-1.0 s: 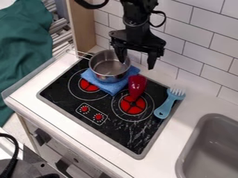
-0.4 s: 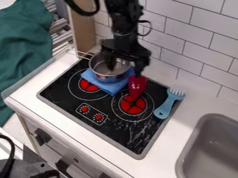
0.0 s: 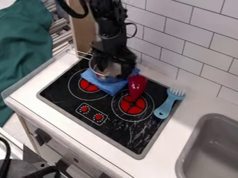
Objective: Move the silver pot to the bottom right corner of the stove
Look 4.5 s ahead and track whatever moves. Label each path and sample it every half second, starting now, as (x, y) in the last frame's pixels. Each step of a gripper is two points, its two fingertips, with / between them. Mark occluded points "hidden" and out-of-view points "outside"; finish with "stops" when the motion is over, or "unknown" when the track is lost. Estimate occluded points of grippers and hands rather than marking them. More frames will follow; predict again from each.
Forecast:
silver pot: (109, 66) (109, 66) (109, 67) (106, 60) (103, 54) (113, 68) (131, 104) (140, 122) (135, 121) (128, 124)
black robot gripper: (102, 71)/(126, 78) (106, 75)/(124, 82) (111, 78)/(123, 86) (114, 71)/(124, 77) (117, 63)/(125, 69) (132, 79)/(138, 84) (150, 116)/(157, 121) (156, 136)/(164, 143) (152, 130)/(161, 137) (144, 124)/(155, 131)

